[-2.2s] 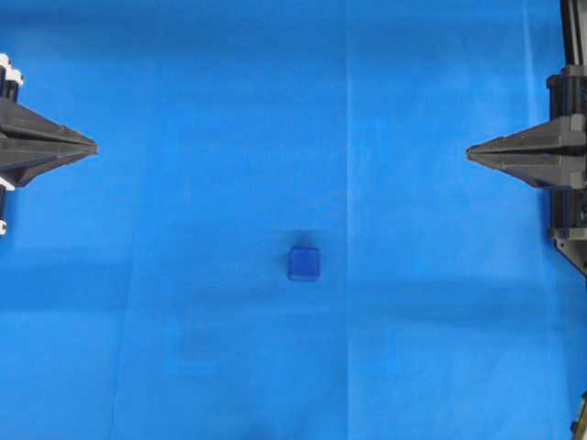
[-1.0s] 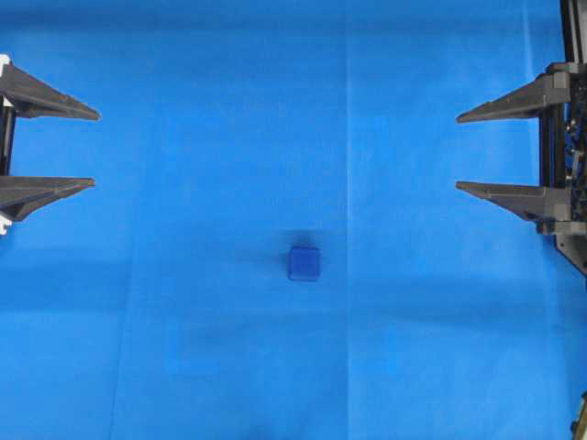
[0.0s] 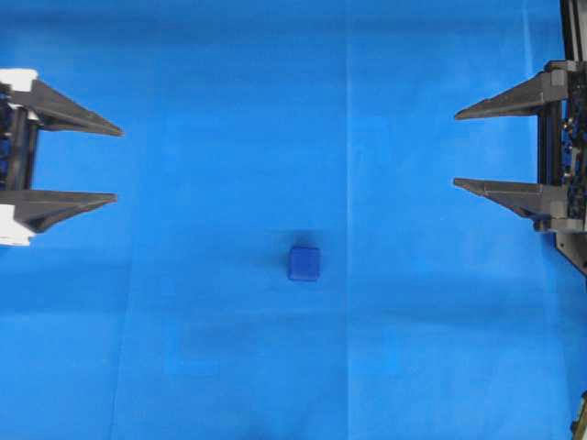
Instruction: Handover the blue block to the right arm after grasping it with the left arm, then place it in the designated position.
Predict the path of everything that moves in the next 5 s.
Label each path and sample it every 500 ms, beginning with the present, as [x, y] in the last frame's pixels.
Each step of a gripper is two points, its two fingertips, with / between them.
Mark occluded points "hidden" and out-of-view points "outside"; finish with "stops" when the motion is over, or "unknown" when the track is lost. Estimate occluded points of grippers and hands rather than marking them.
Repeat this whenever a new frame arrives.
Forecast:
robot's left gripper: [120, 122]/[108, 204] [215, 149]/[205, 229] [325, 181]/[317, 262] [359, 186]/[352, 268] [352, 207]/[345, 284] [323, 224]/[320, 296] [324, 225]/[321, 298] [325, 225]/[322, 298] [325, 225]/[322, 298] [318, 231]/[315, 299] [313, 240]/[311, 300]
robot's right gripper: [464, 190]/[460, 106] [457, 192]/[453, 110] [457, 191]/[454, 109] [457, 191]/[454, 108] [457, 191]/[454, 108] [456, 192]/[453, 110] [456, 192]/[452, 109] [455, 192]/[452, 110] [455, 192]/[452, 110] [452, 193]/[449, 111] [448, 194]/[445, 113]

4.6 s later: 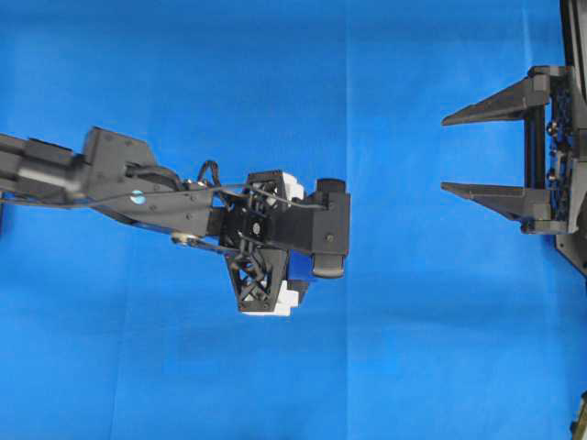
blue block: [305, 264] [305, 264] [305, 264] [304, 264] [300, 262] [287, 247] [279, 237] [277, 235] [279, 234] [293, 231] [265, 216]
robot's left gripper: [316, 234]/[313, 300] [313, 241]/[311, 301] [312, 247]/[310, 296] [310, 257]/[308, 290] [307, 255]/[305, 289] [309, 240]/[307, 279] [305, 230]/[302, 272] [305, 229]/[302, 271] [305, 229]/[302, 271] [311, 222]/[307, 265] [278, 199]/[271, 246]

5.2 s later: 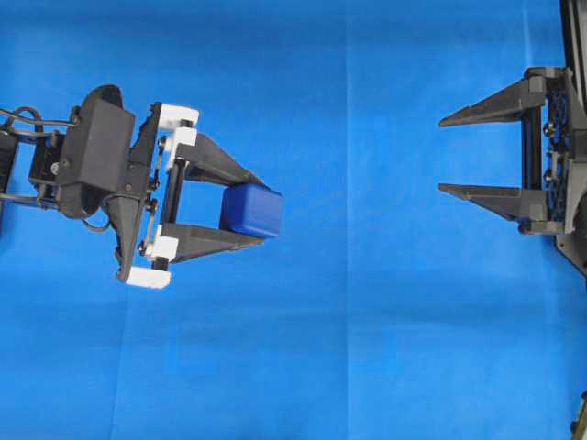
blue block: [251, 210] [251, 209] [251, 208] [251, 207] [252, 203] [252, 199] stops
robot's left gripper: [268, 194]/[261, 241] [267, 191]/[260, 239] [267, 191]/[260, 238] [267, 191]/[260, 238] [268, 187]/[261, 234] [268, 182]/[262, 229] stops
robot's right gripper: [446, 195]/[444, 114] [446, 195]/[444, 114] [448, 203]/[443, 119] [459, 230]/[453, 147] [453, 223]/[457, 172] [448, 218]/[453, 185] [448, 219]/[453, 185] [448, 219]/[453, 185] [446, 218]/[450, 184] [392, 221]/[384, 188] [297, 230]/[270, 199]

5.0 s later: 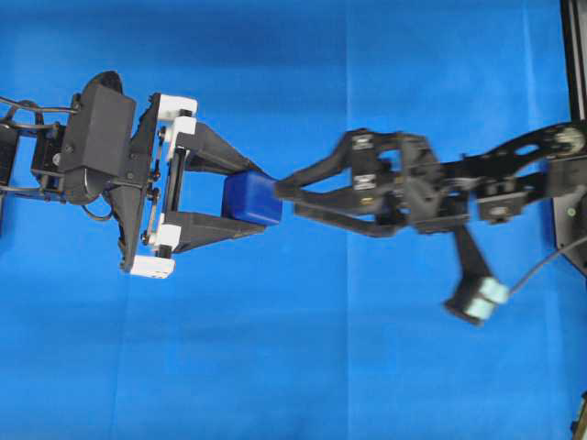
blue block: [252, 198] [252, 197] [254, 192] [254, 191] [254, 187] [286, 181] [361, 166] [382, 169] [391, 169] [409, 154] [412, 162]
robot's left gripper: [268, 181]/[262, 228] [267, 181]/[261, 228] [266, 178]/[260, 225] [266, 179]/[260, 225] [268, 162]/[258, 245] [268, 156]/[260, 238] [269, 154]/[260, 237] stops
robot's right gripper: [300, 230]/[274, 198] [241, 231]/[206, 199] [236, 207]/[220, 192] [236, 206]/[220, 191] [236, 204]/[220, 189] [261, 201]/[247, 185] [344, 187]/[337, 169] [360, 186]/[353, 164] [363, 198]/[358, 159] [381, 179]/[380, 138] [383, 188]/[382, 148]

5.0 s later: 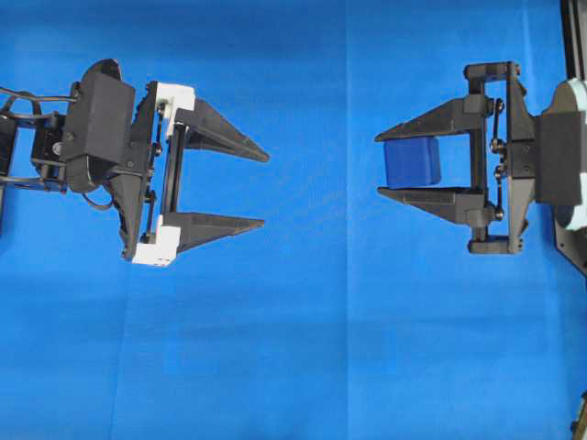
blue block: [412, 162] [413, 162] [413, 164] [419, 166] [436, 191] [436, 191] [423, 202] [385, 230] [334, 260] [303, 265] [301, 263]
robot's right gripper: [383, 188]/[382, 148] [383, 188]/[382, 148] [384, 190]/[383, 150] [389, 191]/[389, 153] [407, 213]/[407, 177] [407, 213]/[408, 177] [406, 215]/[406, 179] [363, 264]/[360, 232] [318, 286]/[315, 258] [289, 293]/[287, 267] [285, 287]/[284, 262]

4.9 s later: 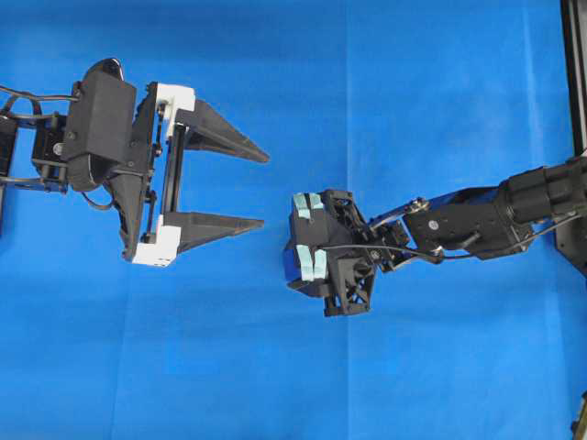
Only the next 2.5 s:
robot's right gripper: [285, 289]/[284, 263] [283, 302]/[283, 247] [288, 292]/[291, 236] [322, 259]/[328, 194] [379, 220]/[388, 149] [380, 223]/[385, 150]

